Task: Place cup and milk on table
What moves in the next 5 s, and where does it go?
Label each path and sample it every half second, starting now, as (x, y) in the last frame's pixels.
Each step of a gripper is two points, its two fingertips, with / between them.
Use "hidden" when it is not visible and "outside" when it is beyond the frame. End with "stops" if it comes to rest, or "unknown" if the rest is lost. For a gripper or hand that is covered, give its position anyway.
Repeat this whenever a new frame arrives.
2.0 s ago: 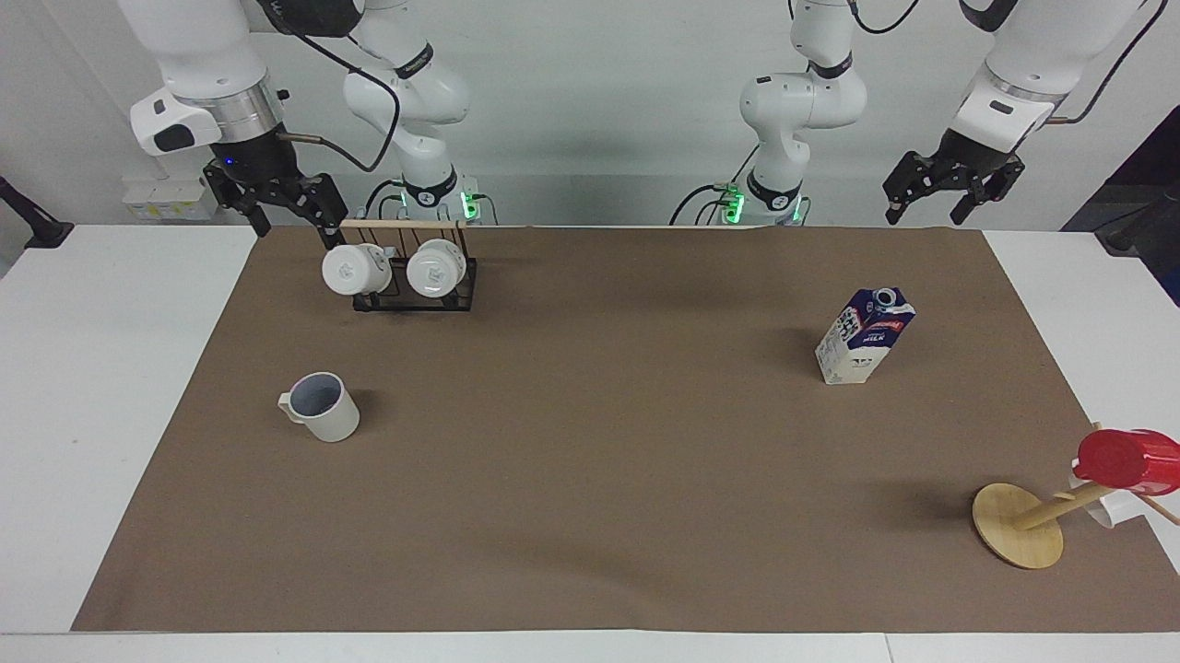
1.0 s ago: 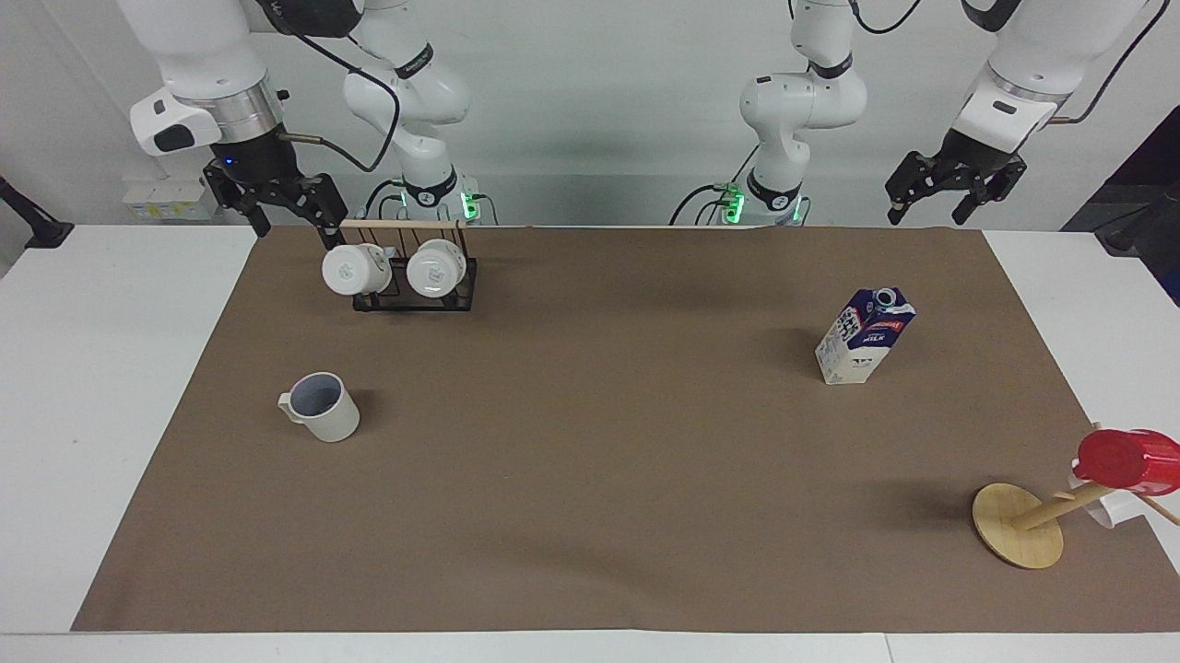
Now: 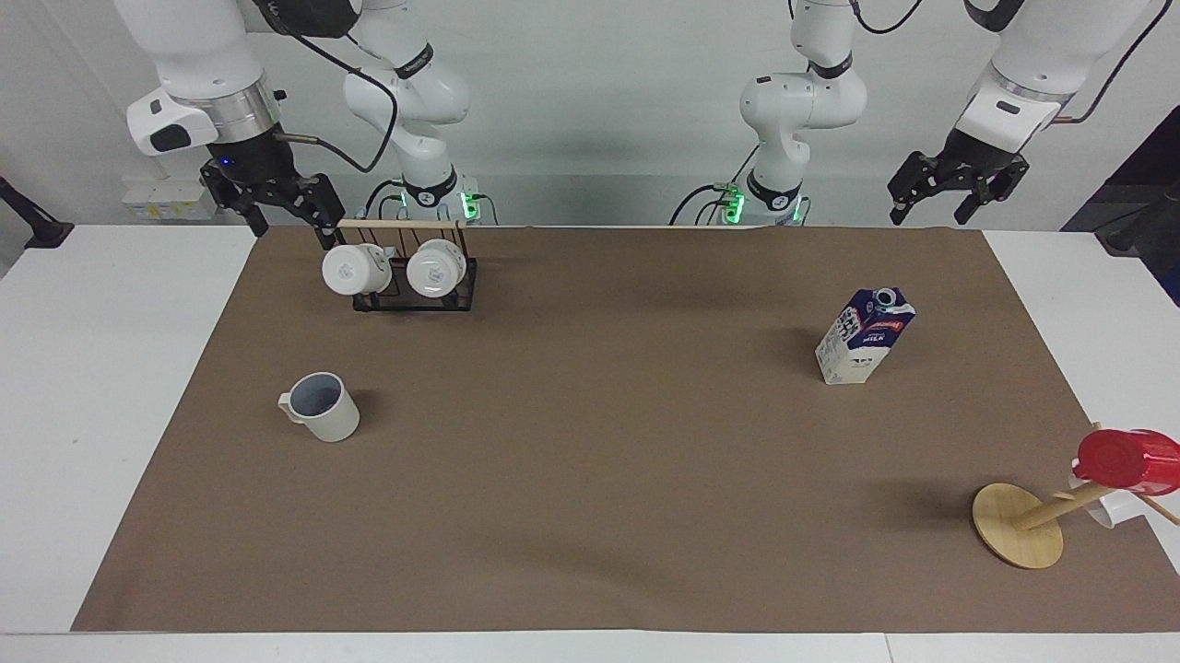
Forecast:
white mug with blue-grey interior: (323, 407) (323, 407) (323, 407) (323, 407) (323, 407) (323, 407) (323, 407) (323, 407) (322, 409) (321, 416) (322, 381)
robot's right gripper: (264, 232)/(327, 244) (265, 232)/(328, 244) (264, 232)/(327, 244) (258, 236)/(321, 248) (254, 267)/(317, 278) (267, 342)/(329, 351) (292, 391)/(349, 399) (306, 405)/(359, 412) (319, 411)/(362, 417) (340, 413)/(342, 414) (333, 376)/(336, 376)

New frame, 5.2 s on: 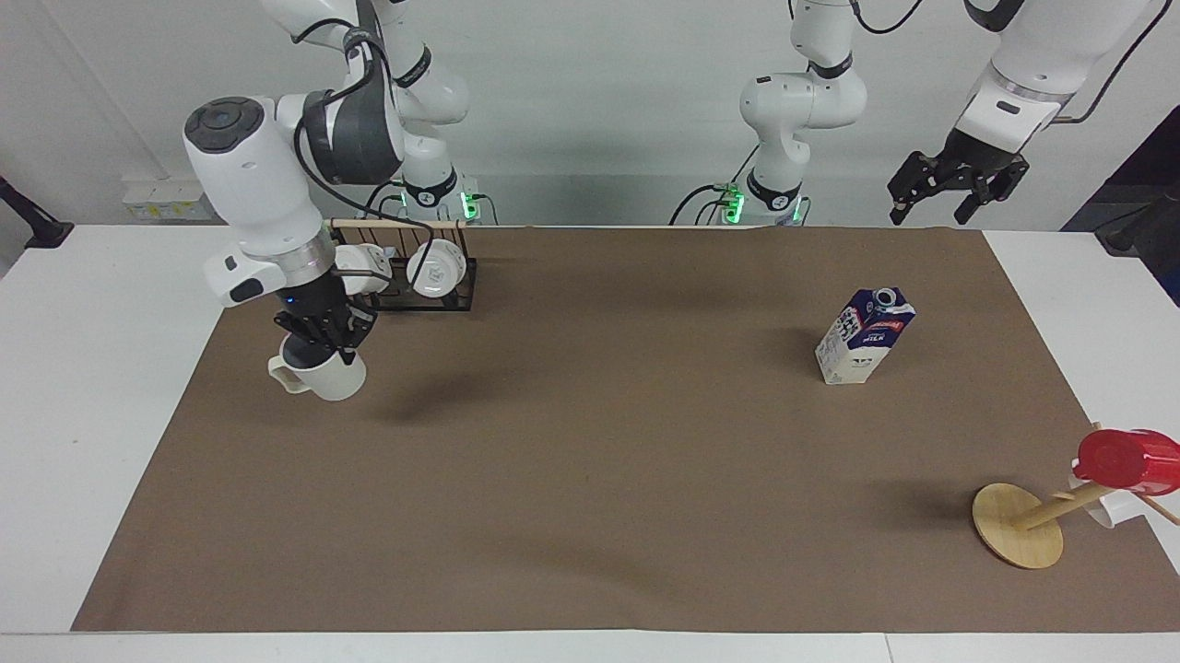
white mug with blue-grey interior: (323, 368) (430, 354) (519, 359) (575, 373) (584, 377) stops
blue and white milk carton: (863, 337) (863, 337) (863, 337) (863, 337) (863, 337) (863, 337) (863, 337) (853, 338) (785, 347) (700, 345) (679, 355)
robot's left gripper: (899, 220)/(958, 219) (899, 220)/(958, 219) (899, 220)/(958, 219) (899, 220)/(959, 219) (898, 220)/(957, 219) (877, 273)/(932, 271) (857, 312)/(908, 310) (869, 318)/(892, 317) (796, 326)/(819, 324) (698, 323)/(720, 321) (673, 335)/(696, 333)
robot's right gripper: (345, 360)/(348, 361) (459, 346)/(462, 346) (544, 356)/(547, 356) (600, 374)/(603, 375) (609, 379)/(612, 380) (606, 380)/(619, 385) (562, 366)/(613, 384) (408, 344)/(461, 366) (274, 281)/(332, 300) (290, 224)/(351, 241) (288, 228)/(349, 244)

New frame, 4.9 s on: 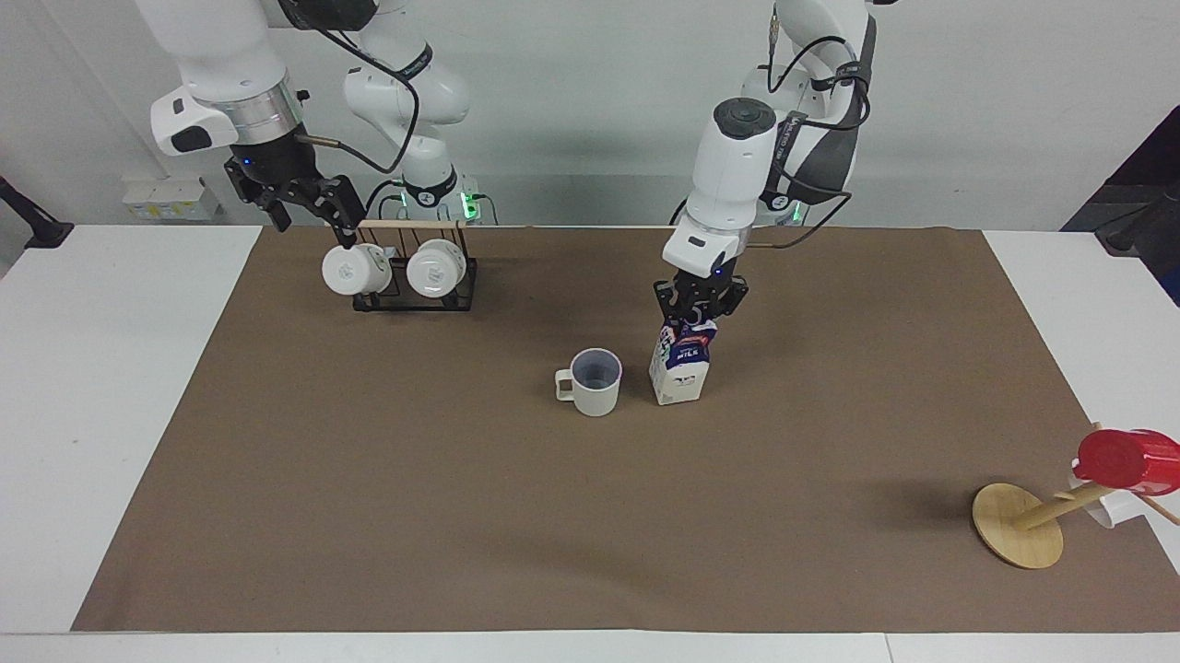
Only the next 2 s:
robot's left gripper: (677, 335)/(700, 333) (670, 337)/(694, 335) (655, 328)/(708, 323) (718, 278)/(776, 274) (838, 243)/(899, 242)

